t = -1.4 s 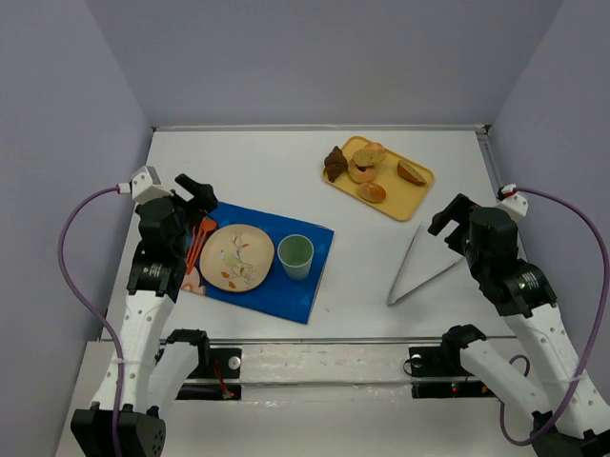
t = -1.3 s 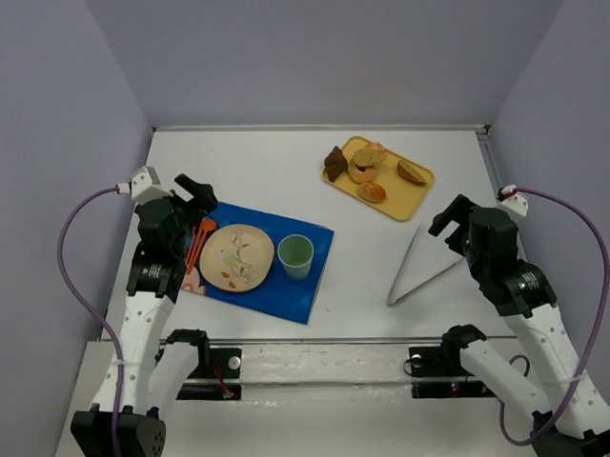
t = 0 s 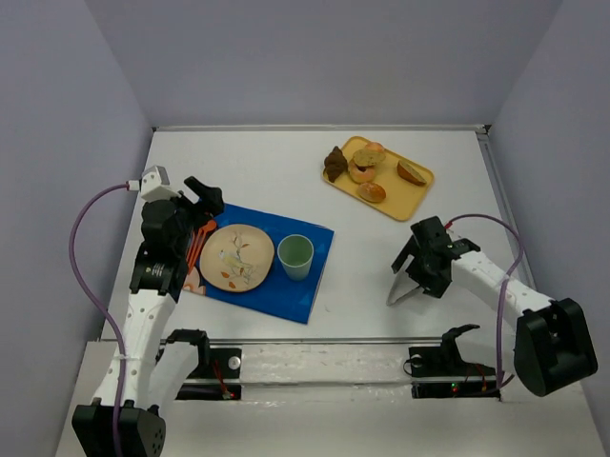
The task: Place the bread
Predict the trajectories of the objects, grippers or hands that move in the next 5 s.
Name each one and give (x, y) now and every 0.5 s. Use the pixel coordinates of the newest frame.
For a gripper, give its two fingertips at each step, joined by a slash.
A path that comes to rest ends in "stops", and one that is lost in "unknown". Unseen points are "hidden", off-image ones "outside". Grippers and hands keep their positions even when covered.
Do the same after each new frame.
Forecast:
metal tongs: (420, 268) (424, 271) (430, 264) (425, 235) (400, 215) (390, 207) (384, 204) (368, 206) (309, 216) (262, 235) (263, 244)
round golden bread roll: (372, 192) (372, 192) (372, 192) (372, 192) (372, 192) (372, 192) (372, 192) (354, 194) (280, 205) (230, 230) (237, 251)
robot's right gripper: (397, 271)/(424, 290) (405, 269)/(425, 283) (423, 272)/(426, 275) (424, 241)/(428, 243) (392, 222)/(401, 223) (385, 212)/(401, 211) (381, 210)/(397, 206) (384, 204)/(397, 201) (336, 201)/(345, 194) (264, 245)/(270, 236) (265, 256)/(274, 242)

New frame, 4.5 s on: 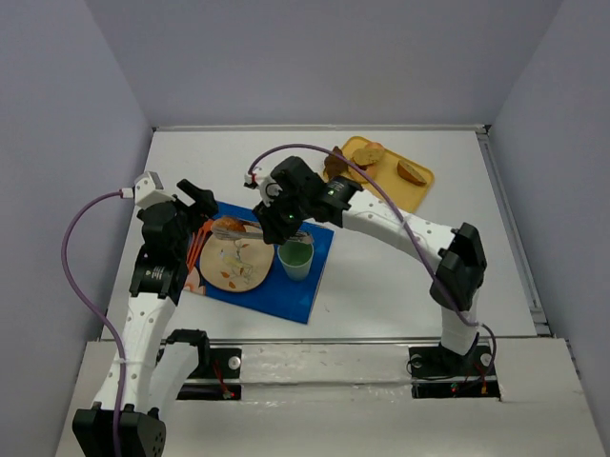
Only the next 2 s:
metal tongs: (262, 233) (263, 246) (264, 224) (359, 217) (400, 264)
round golden bread roll: (229, 228) (237, 251) stops
robot's right gripper: (266, 241)/(272, 231) (265, 257)/(274, 243) (260, 240)/(270, 226) (357, 202)/(373, 201) (394, 273)/(411, 279)

